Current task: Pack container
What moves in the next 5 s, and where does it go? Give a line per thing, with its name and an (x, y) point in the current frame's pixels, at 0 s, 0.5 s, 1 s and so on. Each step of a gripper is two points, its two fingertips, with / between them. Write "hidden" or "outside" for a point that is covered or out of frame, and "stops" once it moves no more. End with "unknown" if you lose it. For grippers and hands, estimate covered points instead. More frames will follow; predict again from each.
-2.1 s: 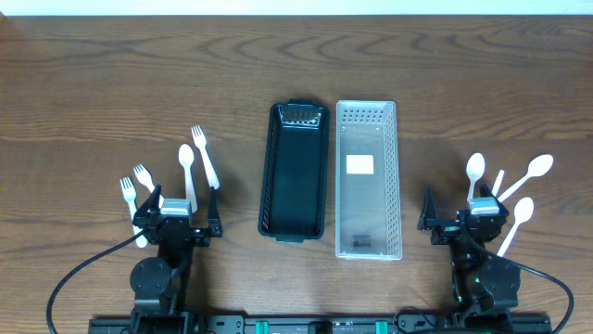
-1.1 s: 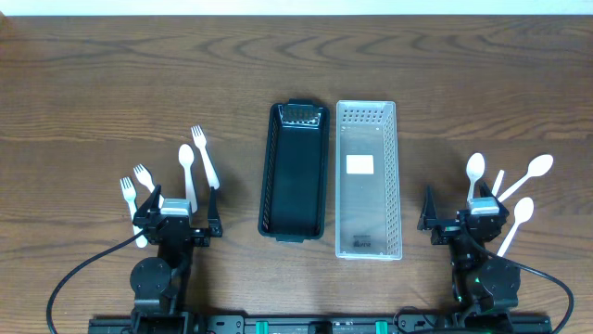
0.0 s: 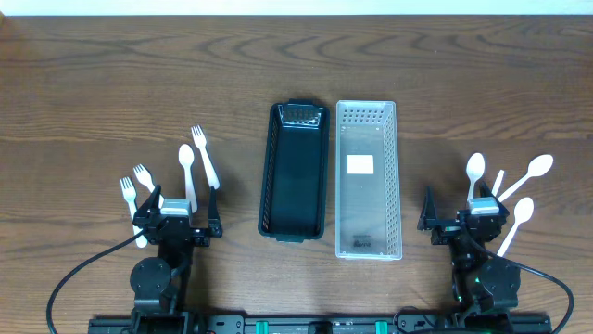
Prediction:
robot's left gripper: (161, 187)/(211, 190) (161, 187)/(211, 190) (162, 187)/(211, 189) (162, 172)/(211, 170) (171, 154)/(219, 149) (183, 158)/(228, 154) (218, 174)/(248, 173) (232, 177)/(249, 178) (239, 176)/(242, 176) (241, 176)/(242, 176) (245, 181)/(246, 181)
robot's right gripper: (428, 186)/(480, 183) (428, 185)/(480, 182) (443, 177)/(498, 178) (443, 170)/(495, 175) (428, 153)/(480, 154) (415, 168)/(462, 170) (422, 176)/(451, 178) (426, 177)/(444, 178) (426, 181)/(439, 183) (430, 184)/(431, 184) (419, 179)/(419, 179)

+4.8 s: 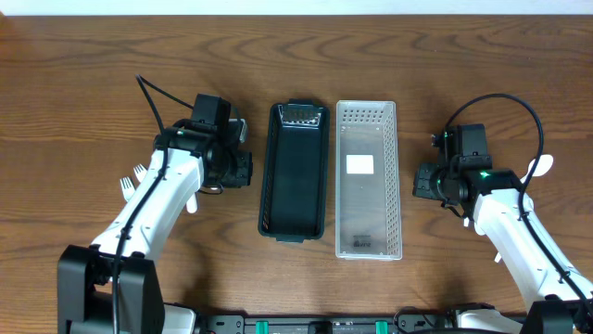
black plastic basket: (295, 171) (295, 171) (298, 172) (300, 173) (303, 173) (307, 173) stops
robot's left gripper: (241, 177)/(242, 177) (257, 187)/(257, 187) (264, 190)/(265, 190) (265, 191)/(266, 191) (226, 183)/(268, 190) (180, 168)/(228, 166) (160, 167)/(209, 161) stops
robot's right gripper: (424, 180)/(424, 180) (411, 179)/(411, 179) (399, 177)/(399, 177) (395, 173)/(397, 173) (431, 157)/(460, 163) (484, 156)/(521, 168) (463, 179)/(500, 189) (454, 182)/(490, 192) (450, 181)/(485, 190) (463, 184)/(472, 187) (467, 185)/(468, 185)

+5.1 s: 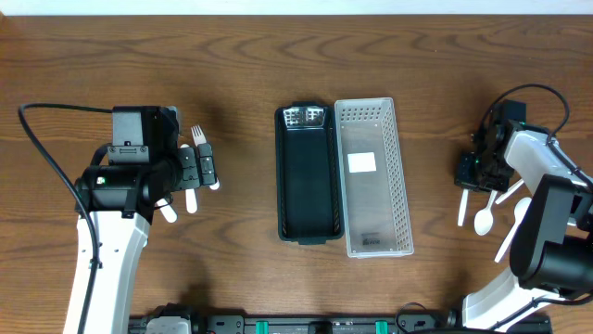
white plastic spoon: (466, 187) (410, 167) (370, 166) (362, 178) stops
white plastic spoon: (489, 204) (489, 204) (489, 204) (489, 204) (489, 204) (489, 204) (489, 204) (487, 203) (484, 201) (475, 173) (438, 139)
robot's right gripper: (466, 186)/(466, 186) (408, 136)/(408, 136) (364, 167)/(365, 167) (366, 147)/(386, 144) (484, 148)/(521, 168) (482, 188)/(515, 210) (469, 196)/(501, 215) (475, 196)/(490, 205) (480, 199)/(484, 202) (478, 197)/(478, 197) (403, 118)/(404, 118)

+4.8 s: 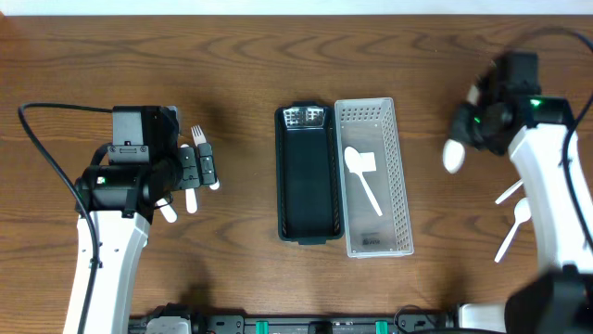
white plastic spoon: (462, 132) (401, 150) (361, 165) (356, 171) stops
white plastic spoon: (514, 228) hidden hidden hidden (514, 228) (514, 228) (514, 228) (514, 228) (514, 226) (512, 223) (505, 202)
robot's right gripper: (453, 124)/(453, 124) (365, 145)/(366, 145) (356, 158)/(370, 156) (457, 108)/(494, 122) (538, 164)/(574, 203) (508, 201)/(535, 229) (505, 207)/(529, 231) (507, 207)/(530, 230) (511, 212)/(521, 222) (515, 216)/(518, 219) (508, 216)/(509, 217)

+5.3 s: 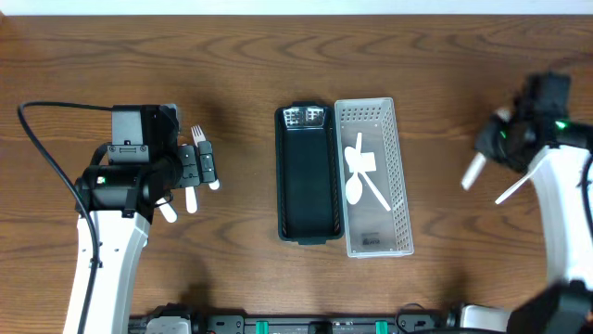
white plastic spoon: (487, 148) (385, 134) (367, 163) (370, 172) stops
white plastic spoon: (525, 178) (525, 178) (525, 178) (525, 178) (525, 178) (525, 178) (525, 178) (525, 178) (524, 178) (522, 177) (503, 168)
robot's right gripper: (486, 142)/(487, 142) (383, 132)/(384, 132) (358, 155)/(371, 154) (398, 100)/(415, 101) (532, 129)/(557, 149) (525, 162)/(547, 180) (523, 168)/(545, 185) (520, 170)/(542, 186) (522, 173)/(532, 181) (525, 177)/(527, 178) (511, 170)/(512, 170)

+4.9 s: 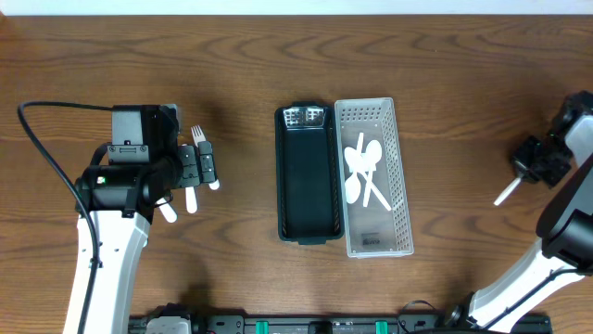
white plastic spoon: (521, 177) (430, 133) (387, 127) (376, 148) (369, 161) stops
robot's left gripper: (159, 164)/(209, 158) (159, 164)/(209, 158) (159, 164)/(209, 158) (159, 164)/(209, 158) (142, 159)/(193, 151) (146, 160)/(190, 150) (154, 161)/(195, 153) (160, 169)/(199, 161) (160, 172)/(200, 164) (173, 172)/(185, 170) (178, 172)/(181, 172)
robot's right gripper: (521, 175)/(522, 176) (434, 104)/(435, 105) (368, 143)/(369, 143) (359, 153)/(373, 152) (437, 102)/(477, 110) (476, 114)/(517, 127) stops

